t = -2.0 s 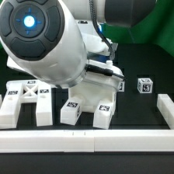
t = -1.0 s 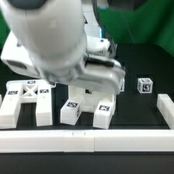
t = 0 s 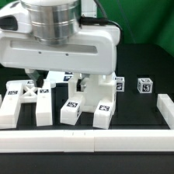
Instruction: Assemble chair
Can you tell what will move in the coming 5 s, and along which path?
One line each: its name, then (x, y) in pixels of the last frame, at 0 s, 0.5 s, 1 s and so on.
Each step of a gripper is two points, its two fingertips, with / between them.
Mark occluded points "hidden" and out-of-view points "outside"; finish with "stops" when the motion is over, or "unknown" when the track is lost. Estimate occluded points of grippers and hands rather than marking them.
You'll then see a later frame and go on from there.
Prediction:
white chair seat with two legs: (91, 95) (91, 95) (91, 95) (91, 95) (91, 95) (95, 94) (99, 93) (100, 93) stops
gripper: (42, 86)/(76, 89) (29, 88)/(64, 87) (25, 92)/(59, 92) (15, 97)/(50, 95) (11, 97)/(45, 95) (22, 102)/(54, 100) (31, 105)/(63, 102) (30, 105)/(62, 102) (22, 103)/(54, 100) (22, 107)/(54, 104) (26, 112)/(57, 109)

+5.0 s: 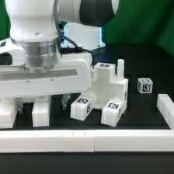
white chair backrest with cross brace: (26, 101) (28, 101) (28, 94) (26, 83) (25, 72) (33, 65) (43, 56) (50, 50) (69, 47) (93, 44) (98, 48)
gripper: (26, 112)/(57, 109) (29, 112)/(57, 110) (36, 112)/(50, 110) (36, 103)/(50, 102) (34, 80)/(49, 79) (33, 80)/(47, 80) (39, 65)/(53, 66) (51, 58)/(64, 59) (64, 52)/(78, 53) (97, 52)/(112, 53) (104, 56)/(119, 57)

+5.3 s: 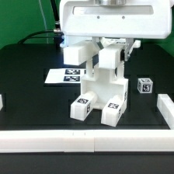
white chair backrest with cross brace: (101, 50) (103, 53) (106, 56) (102, 64) (98, 70) stops
white chair seat with two legs: (102, 92) (102, 92) (102, 91) (99, 92) (97, 92) stops
gripper: (106, 58)/(121, 59) (112, 59)/(126, 60) (111, 63)/(125, 64) (107, 74)/(121, 76) (105, 79)/(119, 80) (103, 79)/(121, 81) (97, 78)/(128, 82) (97, 78)/(128, 82) (98, 61)/(130, 64) (100, 55)/(133, 56) (116, 47)/(146, 48)

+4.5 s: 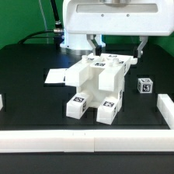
white chair backrest with cross brace: (98, 70) (98, 70) (98, 70) (98, 70) (98, 70) (98, 70) (95, 72) (91, 75) (86, 79) (81, 81) (81, 81)
white chair seat with two legs: (97, 92) (97, 92) (97, 92) (97, 92) (97, 92) (97, 92) (94, 95) (90, 99) (85, 104) (80, 107) (80, 107)
gripper: (100, 55)/(133, 56) (116, 47)/(146, 48) (119, 48)/(149, 49) (136, 51)/(163, 53) (139, 51)/(165, 54) (140, 55)/(165, 57) (125, 59)/(149, 61) (114, 59)/(140, 61) (113, 60)/(139, 62) (109, 65)/(136, 67) (118, 64)/(145, 66)

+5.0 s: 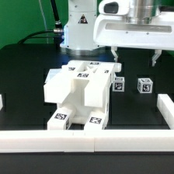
white cube nut with markers: (145, 86) (145, 86) (145, 86) (145, 86) (145, 86) (144, 85) (142, 75) (135, 64) (125, 54) (112, 52) (109, 51)
gripper: (118, 64)/(145, 66) (128, 66)/(155, 67) (134, 70)/(161, 72) (134, 81)/(159, 84) (132, 85)/(157, 88) (138, 86)/(150, 87) (136, 77)/(147, 78) (125, 56)/(137, 56) (122, 55)/(134, 56) (104, 53)/(118, 53) (103, 53)/(117, 53)

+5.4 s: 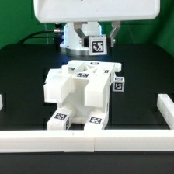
white cube nut with markers: (98, 45) (102, 47) (101, 57) (100, 59) (100, 63) (100, 65) stops
gripper: (89, 46)/(105, 46) (93, 47)/(109, 47) (91, 58)/(107, 58) (91, 60)/(107, 60) (91, 63)/(107, 63) (90, 65)/(106, 65) (90, 65)/(105, 66) (90, 65)/(105, 66) (91, 64)/(105, 66) (93, 64)/(105, 68) (95, 63)/(103, 68)

